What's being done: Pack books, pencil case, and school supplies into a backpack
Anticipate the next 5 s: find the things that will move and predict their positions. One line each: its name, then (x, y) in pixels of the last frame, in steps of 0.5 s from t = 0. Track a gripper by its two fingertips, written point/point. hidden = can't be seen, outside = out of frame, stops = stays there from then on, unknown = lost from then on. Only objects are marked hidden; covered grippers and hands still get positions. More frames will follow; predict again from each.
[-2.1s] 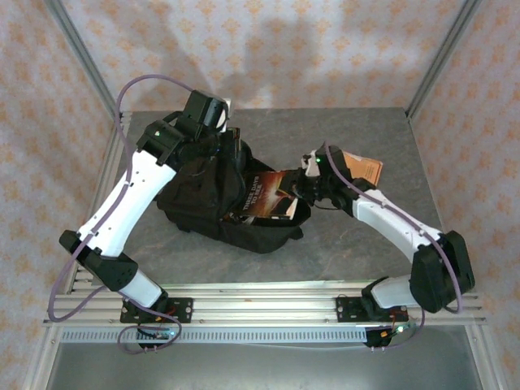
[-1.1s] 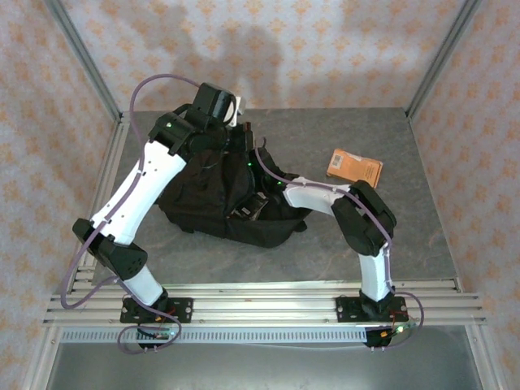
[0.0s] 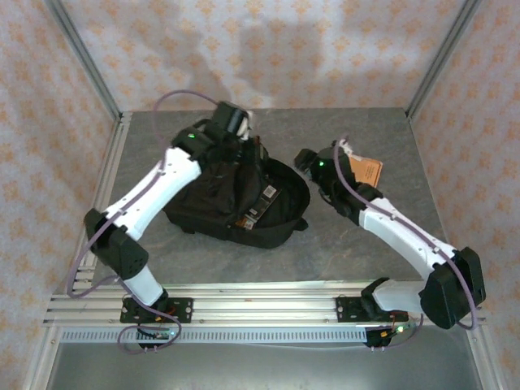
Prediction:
black backpack: (235, 197) (231, 192) (210, 185) stops
orange paperback book: (354, 168) (354, 168) (353, 170) (344, 180) (333, 193) (322, 206) (316, 214) (310, 214) (309, 214) (314, 201) (300, 181)
robot's left gripper: (260, 155)/(260, 155) (273, 189)/(273, 189) (235, 162)/(247, 162) (241, 146)/(260, 147) (273, 177)/(289, 180) (286, 207)/(295, 208) (291, 219)/(292, 219) (292, 219)/(293, 219) (292, 219)/(292, 219) (281, 208)/(288, 209) (252, 182)/(273, 182)
robot's right gripper: (296, 159)/(316, 165) (342, 128)/(360, 138) (353, 144)/(369, 154) (346, 170)/(361, 180) (326, 197)/(341, 209) (317, 206)/(335, 216) (314, 206)/(328, 211) (313, 206)/(322, 209) (309, 210)/(313, 211) (318, 199)/(320, 200) (307, 176)/(308, 176)

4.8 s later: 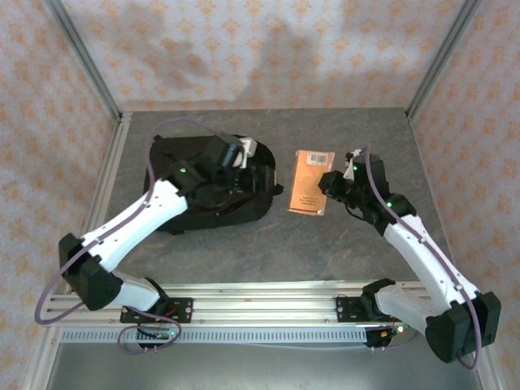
black backpack: (208, 184) (208, 184) (208, 184) (208, 184) (208, 184) (208, 184) (208, 184) (208, 184) (212, 190) (219, 199) (221, 199)
orange paperback book: (311, 182) (283, 180) (277, 183) (275, 180) (278, 179) (297, 184) (318, 190) (315, 187) (312, 177) (306, 172) (300, 174)
robot's left gripper: (255, 181)/(274, 182) (264, 188)/(280, 188) (270, 191)/(273, 191) (268, 189)/(271, 189) (266, 185)/(269, 185) (239, 172)/(257, 170) (206, 167)/(228, 168) (214, 173)/(214, 173) (213, 158)/(213, 158) (225, 172)/(225, 172) (223, 169)/(224, 169)
robot's right gripper: (316, 181)/(318, 181) (291, 180)/(292, 180) (285, 184)/(286, 184) (276, 183)/(288, 183) (281, 180)/(281, 180) (310, 186)/(312, 186) (320, 190)/(323, 190) (316, 191)/(320, 191) (313, 177)/(317, 178) (303, 167)/(306, 168) (303, 174)/(305, 176)

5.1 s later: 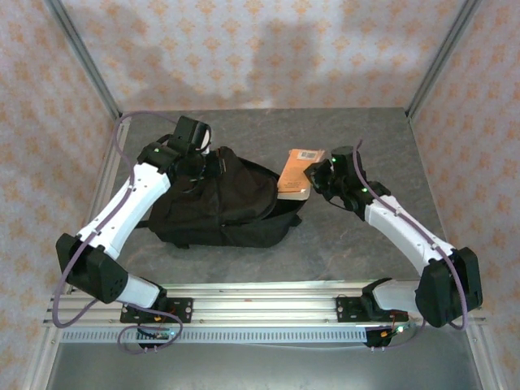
orange paperback book: (299, 174) (280, 182) (275, 170) (274, 171) (276, 173) (283, 180) (272, 184) (254, 186) (241, 187) hidden hidden
robot's left gripper: (223, 169)/(223, 169) (225, 168)/(225, 168) (215, 160)/(236, 158) (233, 172)/(249, 170) (242, 182)/(248, 180) (243, 163)/(243, 163) (228, 159)/(228, 159) (229, 158)/(229, 158) (233, 158)/(233, 158) (243, 153)/(243, 153) (245, 153)/(245, 153)
robot's right gripper: (302, 173)/(304, 175) (283, 181)/(285, 183) (279, 170)/(280, 172) (278, 171)/(280, 173) (279, 173)/(280, 175) (293, 179)/(295, 180) (278, 184)/(280, 186) (255, 189)/(257, 190) (242, 186)/(244, 188) (207, 191)/(215, 196) (228, 195)/(249, 200)

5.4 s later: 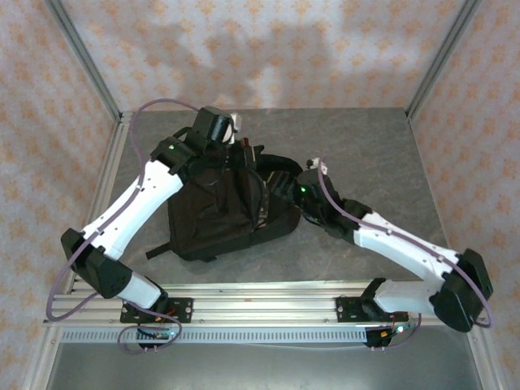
robot's left gripper: (253, 158)/(253, 158) (290, 189)/(301, 190) (223, 206)/(241, 206) (212, 249)/(224, 248) (210, 253)/(222, 253) (209, 252)/(222, 252) (204, 251)/(217, 250) (203, 250)/(217, 249) stops
robot's right gripper: (269, 183)/(291, 187) (317, 183)/(340, 189) (289, 200)/(303, 197) (263, 223)/(274, 218) (258, 234)/(266, 230) (253, 247)/(259, 243) (260, 228)/(268, 222) (252, 239)/(262, 232) (245, 254)/(254, 247) stops

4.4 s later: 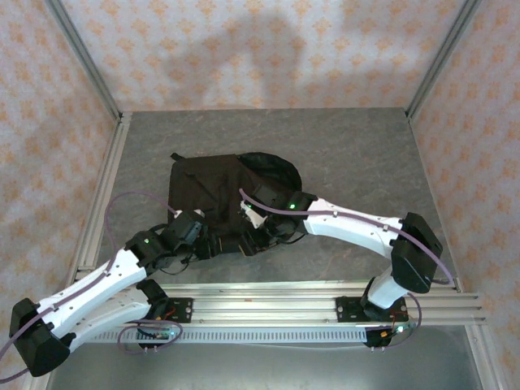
black backpack: (233, 204) (234, 203) (235, 203) (234, 201) (233, 199) (240, 191) (246, 186) stops
robot's left gripper: (204, 248)/(217, 247) (204, 248)/(217, 246) (203, 247)/(217, 245) (200, 245)/(216, 242) (195, 240)/(211, 237) (196, 222)/(213, 218) (198, 216)/(219, 204) (208, 222)/(218, 206) (218, 217)/(222, 212) (213, 213)/(214, 211) (210, 212)/(210, 211)
robot's right gripper: (244, 255)/(251, 248) (246, 251)/(253, 246) (246, 254)/(252, 247) (253, 247)/(253, 247) (262, 242)/(262, 242) (257, 247)/(257, 247) (250, 242)/(250, 242) (247, 241)/(247, 241) (247, 242)/(247, 242) (255, 239)/(255, 239) (260, 241)/(260, 241)

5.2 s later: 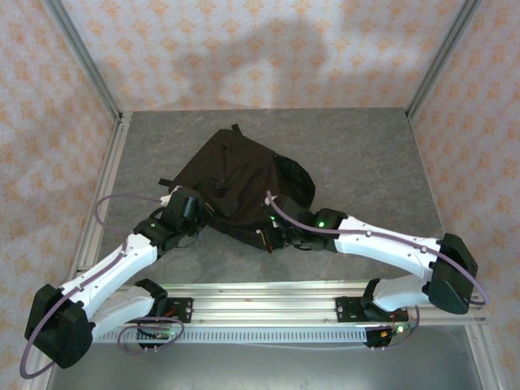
black backpack: (244, 189) (242, 190) (247, 181) (245, 181) (244, 182) (244, 182) (243, 183) (242, 184) (239, 182) (234, 183) (233, 183)
robot's left gripper: (209, 212)/(209, 211) (207, 210)/(208, 210) (201, 193)/(213, 184) (212, 223)/(223, 213) (226, 231)/(235, 223) (230, 226)/(230, 226) (227, 223)/(227, 223) (223, 224)/(223, 224) (212, 212)/(212, 212) (188, 210)/(197, 202) (207, 231)/(216, 222)
robot's right gripper: (263, 240)/(263, 240) (272, 238)/(272, 238) (249, 248)/(249, 248) (245, 246)/(245, 246) (245, 246)/(245, 246) (247, 247)/(247, 247) (256, 241)/(256, 241) (267, 241)/(267, 241) (254, 238)/(254, 238) (229, 230)/(229, 230) (230, 232)/(230, 232)

